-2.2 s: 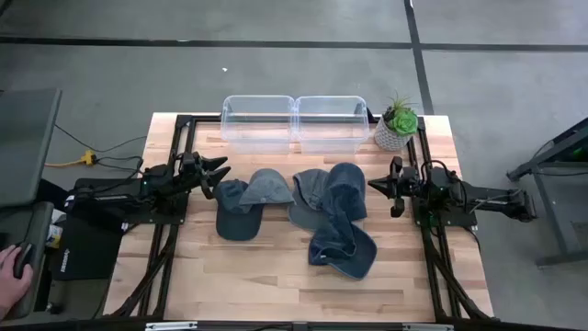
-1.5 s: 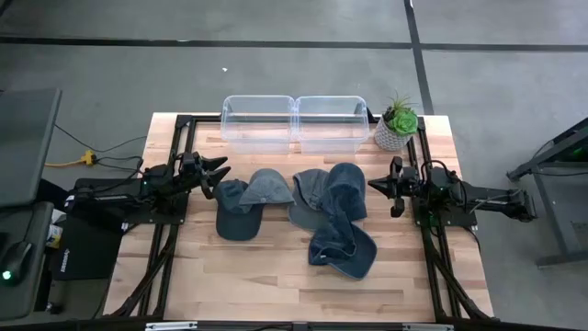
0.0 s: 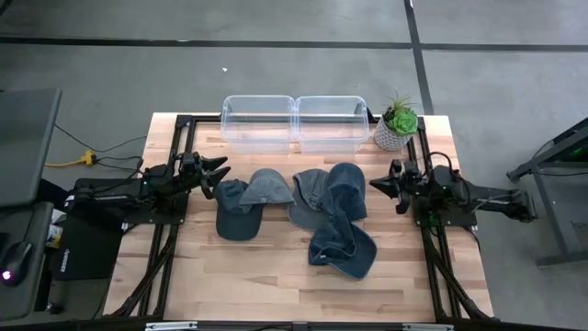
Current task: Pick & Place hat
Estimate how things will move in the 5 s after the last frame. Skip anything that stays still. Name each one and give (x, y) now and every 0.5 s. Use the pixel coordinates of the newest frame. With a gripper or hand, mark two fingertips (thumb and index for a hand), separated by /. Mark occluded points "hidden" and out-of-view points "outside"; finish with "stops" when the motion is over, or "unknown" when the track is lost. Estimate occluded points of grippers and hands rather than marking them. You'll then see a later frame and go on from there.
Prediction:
dark blue baseball cap: (342, 248) (342, 248) (342, 248) (342, 248) (342, 248) (342, 248) (342, 248) (343, 248) (344, 255) (338, 245) (330, 231)
robot's right gripper: (369, 183)/(369, 183) (373, 186)/(373, 186) (360, 216)/(366, 211) (347, 230)/(359, 223) (345, 231)/(357, 223) (342, 233)/(353, 224) (344, 238)/(353, 227) (347, 238)/(351, 232) (348, 242)/(348, 241) (351, 247)/(351, 247) (342, 219)/(342, 219)

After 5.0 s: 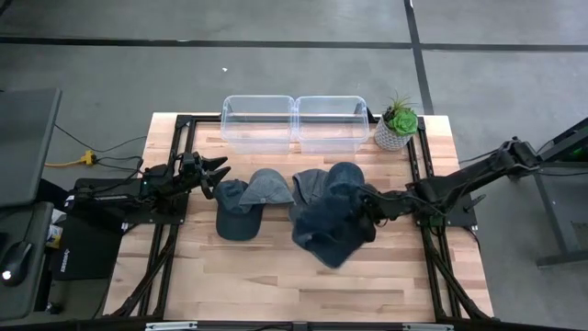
dark blue baseball cap: (330, 231) (322, 178) (325, 119) (324, 100) (323, 107) (325, 112) (328, 117) (331, 123) stops
robot's right gripper: (342, 219)/(342, 219) (341, 172)/(341, 171) (346, 121)/(346, 120) (337, 103)/(338, 103) (339, 108)/(340, 107) (339, 111)/(341, 110) (339, 113)/(345, 110) (338, 109)/(351, 103) (332, 117)/(342, 109) (332, 161)/(336, 151) (345, 204)/(347, 192)

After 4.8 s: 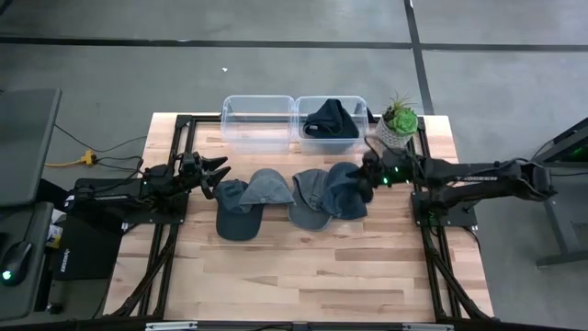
dark blue baseball cap: (345, 191) (345, 191) (345, 191) (344, 191) (344, 190) (344, 188) (344, 188) (345, 190) (342, 174) (342, 143) (345, 123)
robot's right gripper: (340, 187)/(344, 177) (344, 207)/(347, 193) (331, 210)/(336, 195) (318, 212)/(323, 197) (324, 207)/(331, 193) (329, 205)/(334, 194) (333, 203)/(333, 202) (346, 186)/(346, 186) (348, 159)/(348, 159) (349, 123)/(349, 123) (349, 100)/(349, 100)

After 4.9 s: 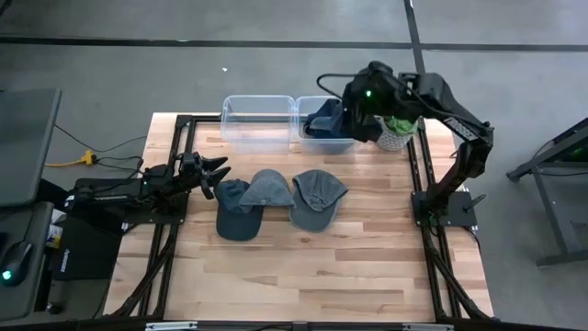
dark blue baseball cap: (345, 124) (345, 117) (344, 114) (341, 113) (338, 115) (334, 116) (334, 119) (333, 120) (334, 117) stops
hand on the left: outside outside outside outside (373, 329)/(389, 325) (369, 329)/(386, 325) (360, 328)/(382, 311) (369, 304)/(380, 286) (370, 296)/(381, 278) (369, 298)/(379, 280) (366, 301)/(376, 283)
robot's right gripper: (349, 102)/(349, 102) (349, 98)/(349, 98) (344, 94)/(344, 94) (336, 92)/(336, 92) (331, 101)/(331, 101) (330, 105)/(330, 105) (329, 107)/(329, 107) (328, 107)/(328, 107) (334, 96)/(334, 96) (344, 87)/(344, 87) (331, 96)/(332, 95)

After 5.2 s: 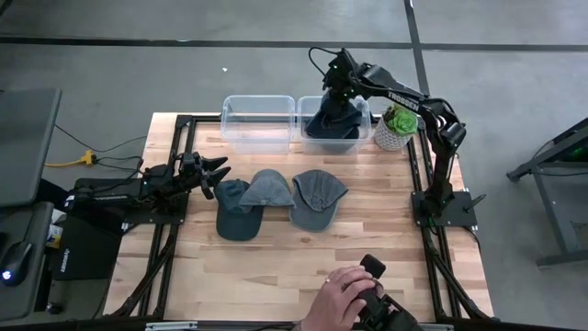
hand on the left: (365, 303)/(375, 284) (370, 302)/(379, 283) (386, 315)/(393, 295) (389, 326)/(396, 304) (381, 327)/(390, 308) (376, 329)/(387, 316) (377, 329)/(388, 320) (380, 329)/(393, 323) (382, 329)/(396, 327) (389, 329)/(404, 323) (384, 329)/(397, 322)
robot's right gripper: (333, 94)/(334, 93) (330, 96)/(336, 86) (325, 89)/(331, 78) (339, 97)/(340, 96) (327, 104)/(327, 104) (315, 116)/(315, 116) (310, 100)/(310, 99) (318, 91)/(318, 91) (332, 117)/(332, 117) (340, 102)/(340, 102) (331, 102)/(331, 102)

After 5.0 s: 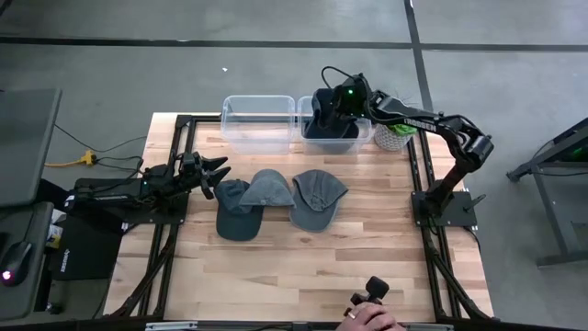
robot's right gripper: (331, 102)/(331, 102) (327, 123)/(327, 123) (322, 152)/(322, 152) (322, 175)/(321, 165) (295, 196)/(296, 181) (287, 208)/(288, 193) (279, 206)/(280, 192) (280, 197)/(282, 190) (279, 192)/(279, 192) (280, 184)/(280, 184) (276, 167)/(276, 167)

